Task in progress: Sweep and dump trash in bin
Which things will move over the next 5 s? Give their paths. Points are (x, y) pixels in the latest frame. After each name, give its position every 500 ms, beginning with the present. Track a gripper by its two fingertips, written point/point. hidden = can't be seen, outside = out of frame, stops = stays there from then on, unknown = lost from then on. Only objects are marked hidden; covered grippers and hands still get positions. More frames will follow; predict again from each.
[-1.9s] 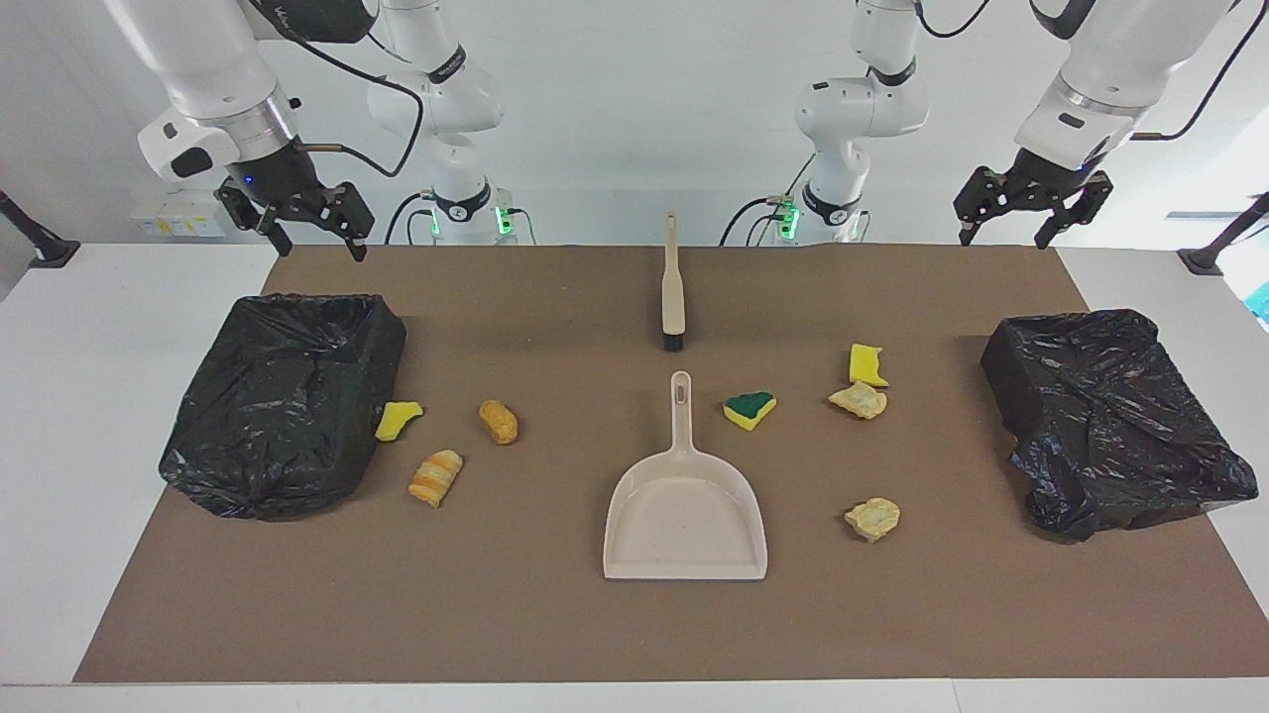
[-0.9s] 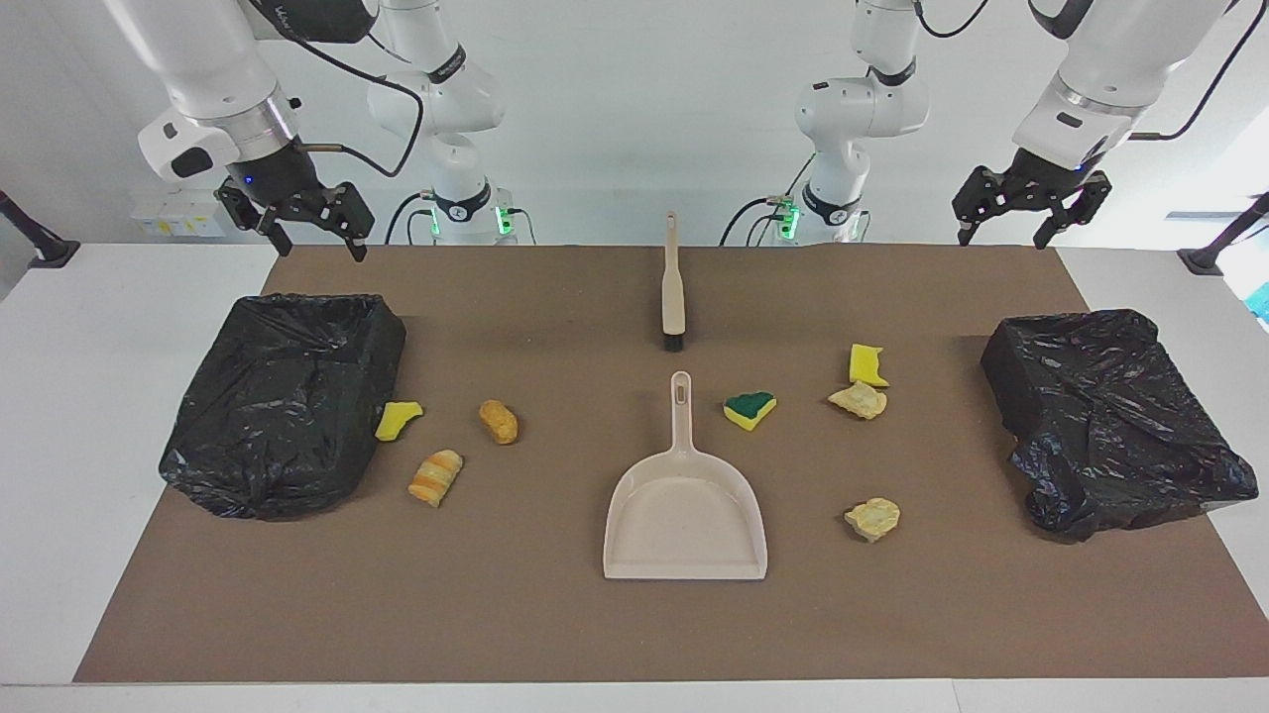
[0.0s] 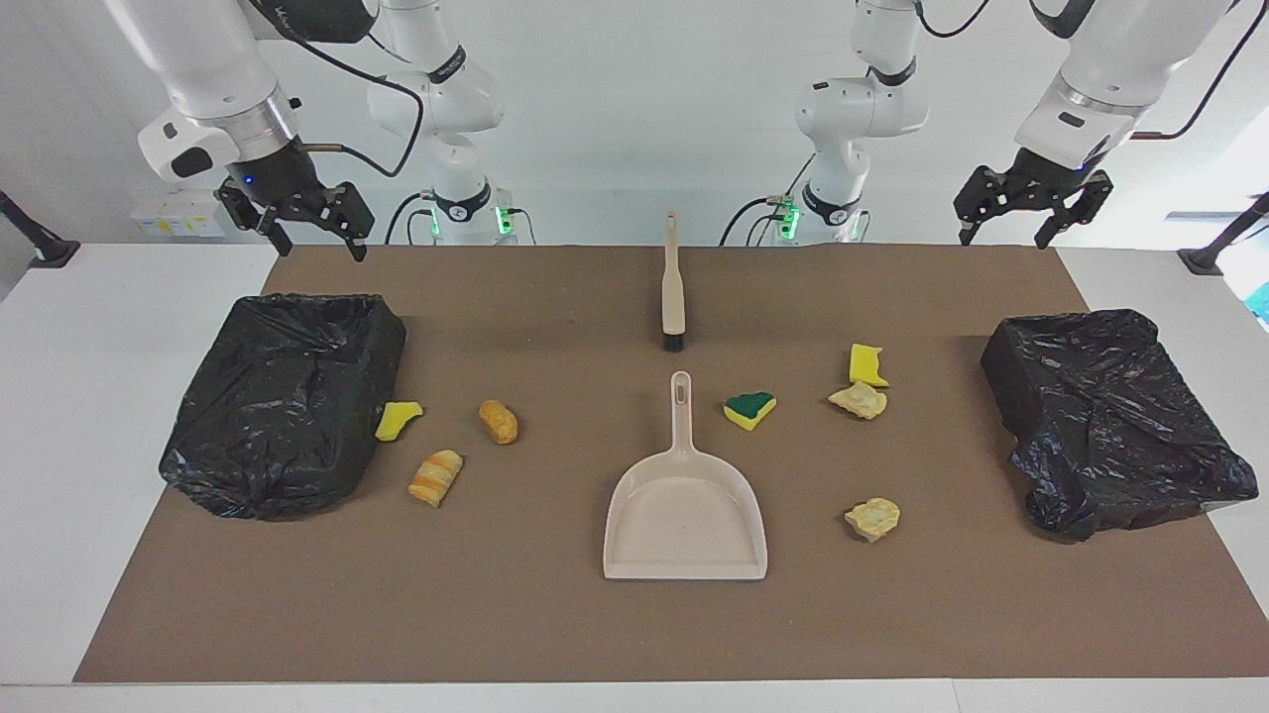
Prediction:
robot's left gripper: (968, 240)/(1038, 242) (967, 240)/(1038, 242) (963, 240)/(1034, 242) (912, 241)/(982, 244) (821, 248)/(885, 253) (758, 236)/(815, 240) (715, 231)/(768, 235) (683, 228)/(733, 230) (664, 232)/(711, 234) (652, 243)/(697, 244) (662, 248)/(686, 248)
robot's right gripper: (290, 251)/(359, 256) (290, 251)/(359, 256) (288, 251)/(357, 256) (291, 252)/(360, 256) (337, 288)/(408, 287) (451, 363)/(515, 355) (562, 377)/(623, 373) (637, 420)/(695, 420) (662, 413)/(710, 414) (664, 416)/(700, 416) (663, 422)/(681, 422)

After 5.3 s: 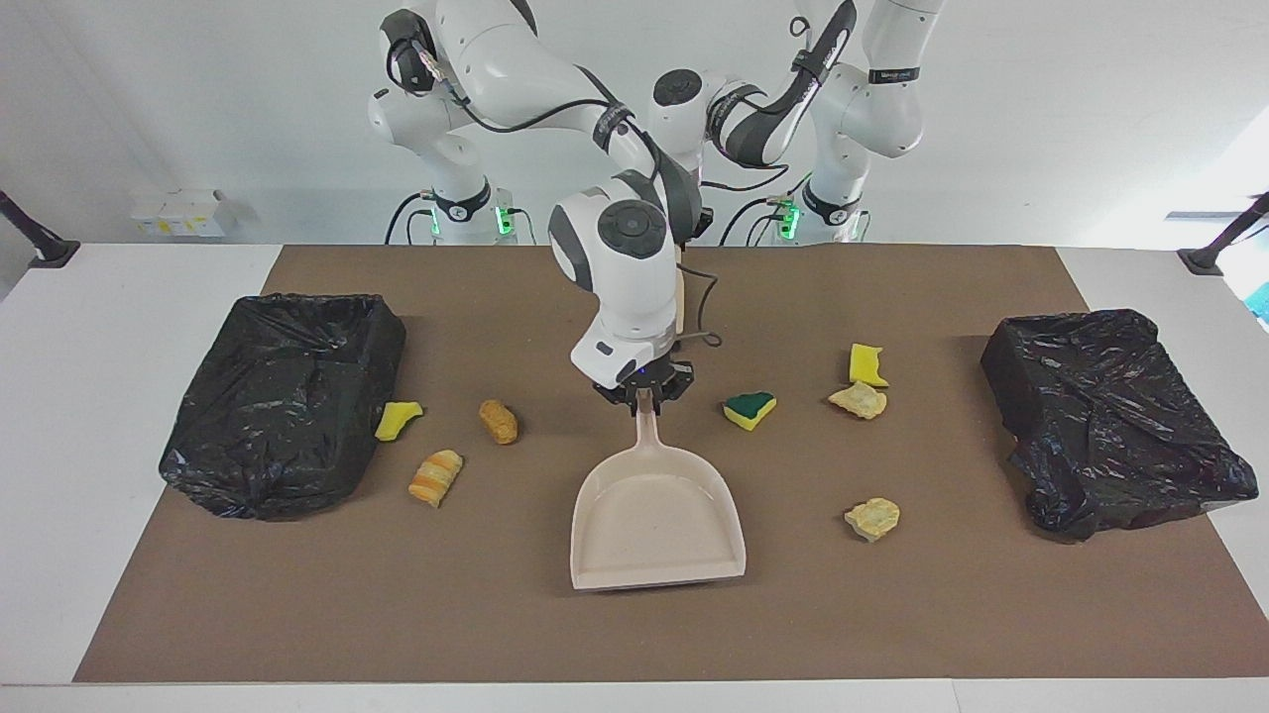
beige dustpan: (656, 503) (631, 487) (596, 429) (612, 378) stops
beige hand brush with black bristles: (674, 285) (709, 277) (793, 279) (864, 294) (894, 324) (896, 353) (868, 371) (806, 371) (728, 352) (681, 332) (696, 343)
green and yellow sponge: (749, 410) (749, 410) (749, 410) (749, 410) (749, 410) (749, 410) (747, 410) (731, 408) (674, 390) (609, 360) (603, 358)
yellow sponge scrap: (866, 364) (866, 364) (866, 364) (866, 364) (868, 365) (871, 369) (848, 376) (782, 373) (698, 355) (635, 344) (630, 343)
pointed bread chunk: (859, 400) (859, 400) (859, 400) (859, 400) (859, 400) (858, 401) (841, 406) (774, 401) (694, 383) (641, 371) (636, 368)
robot's left gripper: (667, 249)/(680, 249) (695, 233)/(708, 232) (761, 229)/(774, 224) (819, 250)/(831, 243) (855, 284)/(866, 277) (858, 317)/(870, 312) (842, 331)/(854, 327) (796, 329)/(810, 329) (729, 310)/(742, 313) (673, 281)/(686, 285) (694, 294)/(707, 296)
robot's right gripper: (633, 412)/(652, 410) (570, 397)/(589, 389) (504, 369)/(517, 354) (530, 347)/(537, 331) (544, 353)/(547, 339) stops

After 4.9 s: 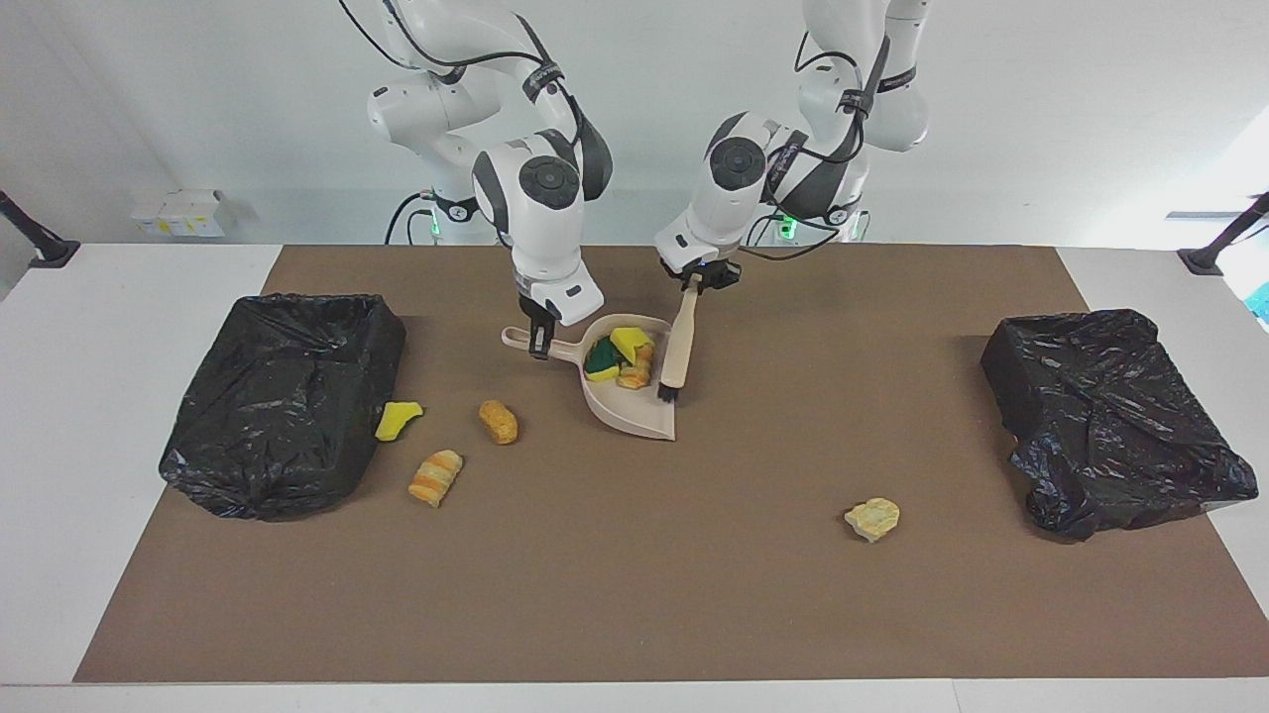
beige hand brush with black bristles: (680, 335) (737, 363) (814, 401) (898, 455) (917, 485) (891, 484) (825, 459) (712, 385) (677, 359) (714, 360) (748, 340)
rounded bread chunk: (872, 519) (872, 519) (872, 519) (872, 519) (872, 519) (845, 508) (786, 484) (668, 405) (635, 387) (661, 400) (666, 409)
robot's left gripper: (684, 288)/(697, 292) (723, 307)/(737, 308) (790, 345)/(805, 344) (879, 388)/(894, 388) (908, 421)/(924, 423) (908, 431)/(924, 434) (840, 405)/(854, 410) (735, 339)/(747, 346) (701, 311)/(713, 318) (730, 315)/(744, 320) (745, 280)/(759, 280)

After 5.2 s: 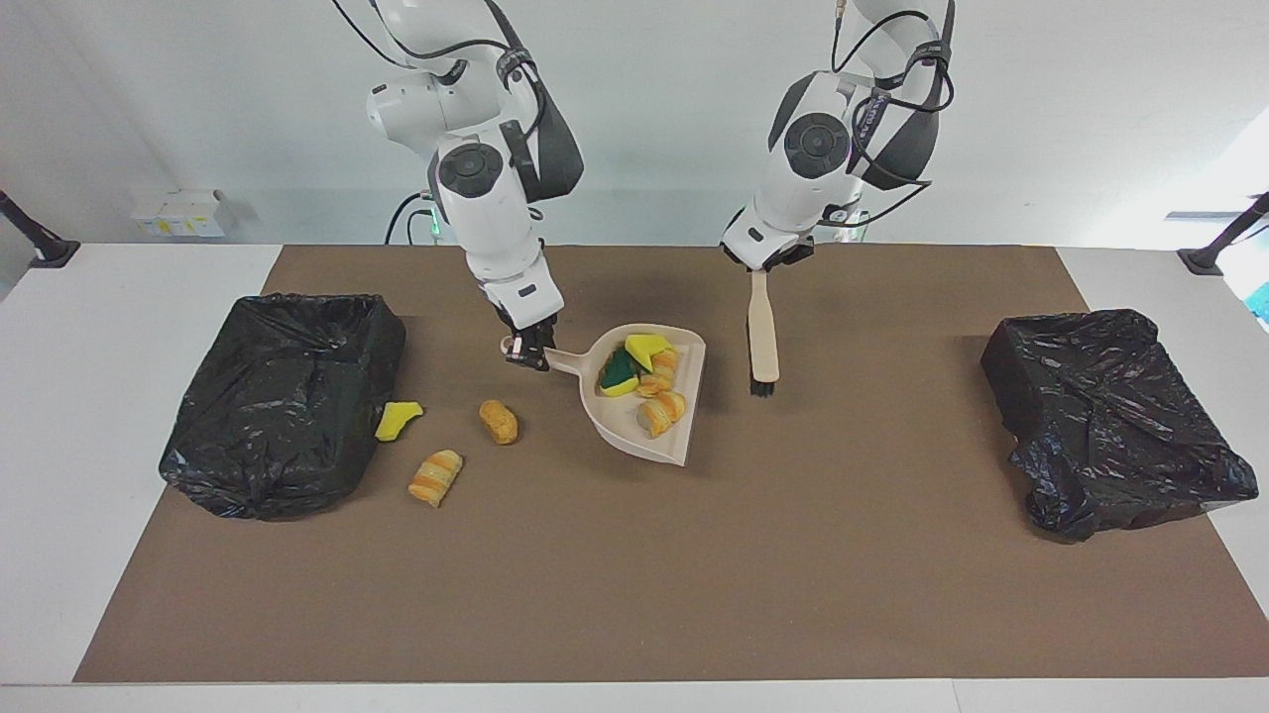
beige dustpan: (629, 388) (574, 384) (471, 390) (375, 387) (276, 364) (228, 351) (214, 341) (206, 322) (203, 314) (200, 315) (186, 309)
beige hand brush with black bristles: (761, 325) (744, 288) (722, 283) (704, 281) stops
green and yellow sponge: (619, 372) (564, 366) (465, 372) (370, 369) (271, 343) (227, 329) (230, 328) (252, 329) (264, 329) stops
yellow sponge scrap: (646, 349) (596, 341) (498, 344) (407, 345) (313, 324) (272, 314) (279, 317) (306, 335) stops
pointed bread chunk: (658, 372) (607, 366) (510, 370) (417, 369) (318, 350) (273, 343) (275, 348) (310, 362) (329, 368) stops
rounded bread chunk: (662, 412) (609, 410) (505, 416) (405, 416) (302, 394) (257, 384) (272, 407) (291, 420) stops
robot's left gripper: (751, 268)/(765, 268) (733, 239)/(747, 238) (709, 239)/(722, 239) (685, 236)/(698, 236) (686, 237)/(698, 237) (689, 238)/(709, 238) (705, 234)/(752, 234) (775, 237)/(830, 237) (854, 271)/(914, 269) (878, 288)/(943, 287) (903, 289)/(972, 290)
robot's right gripper: (541, 369)/(547, 353) (483, 363)/(490, 346) (381, 367)/(390, 350) (281, 362)/(292, 346) (161, 326)/(175, 310) (110, 297)/(124, 281) (110, 283)/(127, 268) (108, 242)/(125, 227) (100, 241)/(117, 227) (93, 243)/(109, 229) (87, 242)/(101, 227)

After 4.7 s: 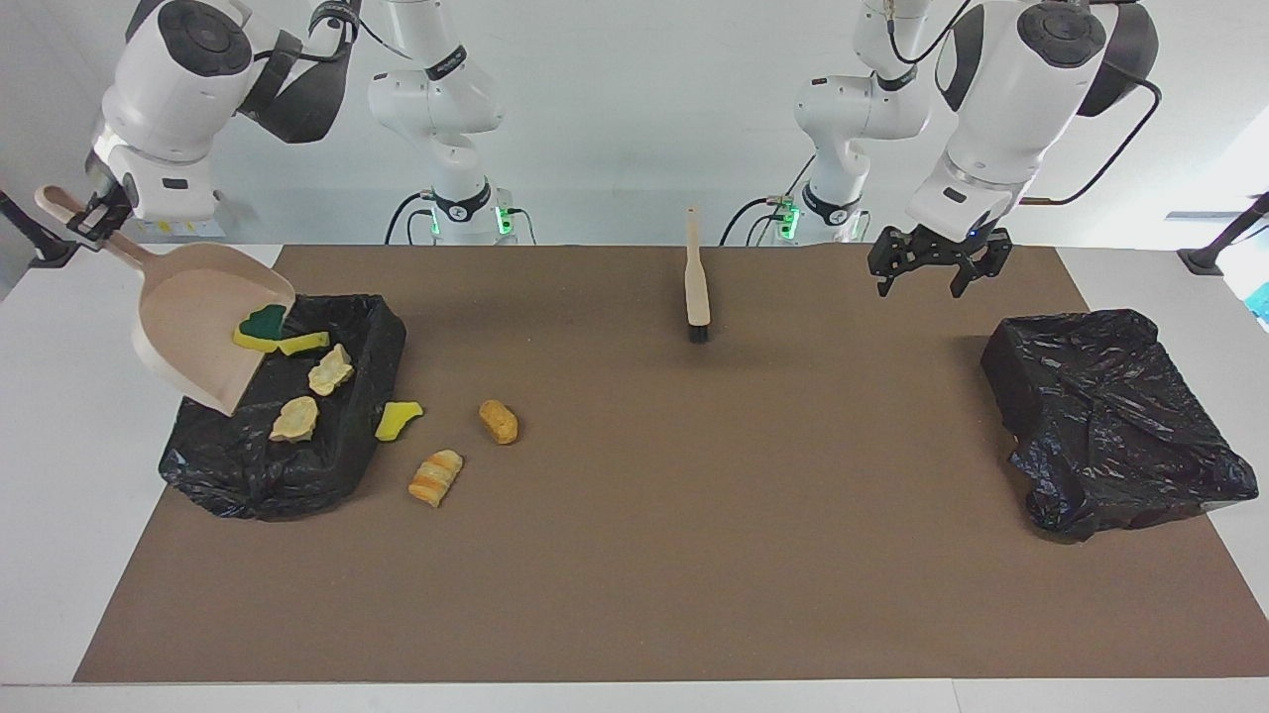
beige dustpan: (194, 315) (181, 305) (229, 318) (341, 349) (433, 383) (523, 426) (626, 444) (695, 465) (706, 484) stops
green and yellow sponge: (260, 329) (266, 335) hidden (268, 368) stops
robot's left gripper: (887, 291)/(954, 292) (907, 285)/(976, 288) (915, 273)/(985, 277) (934, 271)/(1004, 278) stops
robot's right gripper: (90, 244)/(105, 228) (72, 236)/(87, 220) (119, 257)/(133, 242) (248, 271)/(267, 259) (379, 290)/(400, 284) (487, 339)/(507, 334) (606, 357)/(625, 355) (687, 387)/(705, 386) (688, 404)/(709, 404) (679, 402)/(720, 400) (704, 353)/(759, 350)

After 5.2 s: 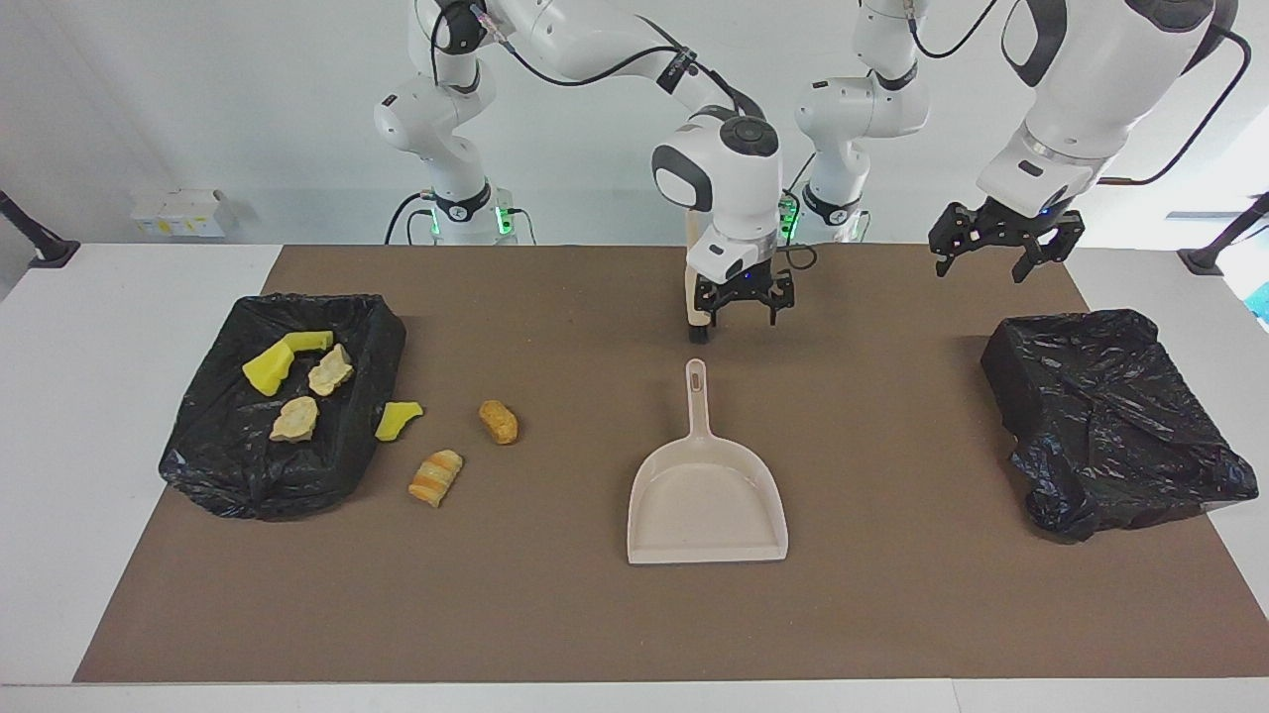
beige dustpan: (706, 485) (706, 485) (706, 485) (706, 485) (706, 485) (706, 485) (706, 485) (709, 488) (723, 495) (720, 480) (714, 454)
beige hand brush with black bristles: (696, 281) (696, 281) (696, 281) (696, 281) (696, 281) (686, 283) (662, 286) (603, 296) (540, 334) (457, 384) (412, 392)
robot's left gripper: (944, 271)/(1015, 275) (943, 271)/(1013, 276) (900, 298)/(968, 304) (810, 329)/(874, 333) (736, 381)/(793, 386) (675, 397)/(729, 398) (665, 407)/(718, 406) (676, 412)/(708, 411) (705, 420)/(723, 421) (757, 397)/(774, 406) (793, 376)/(802, 391)
robot's right gripper: (716, 323)/(770, 322) (696, 276)/(745, 280) (673, 256)/(718, 262) (667, 239)/(709, 242) (673, 241)/(703, 241) (675, 245)/(688, 244) (653, 247)/(666, 246) (593, 242)/(607, 241) (538, 284)/(553, 285) (449, 325)/(464, 325) (374, 338)/(390, 338)

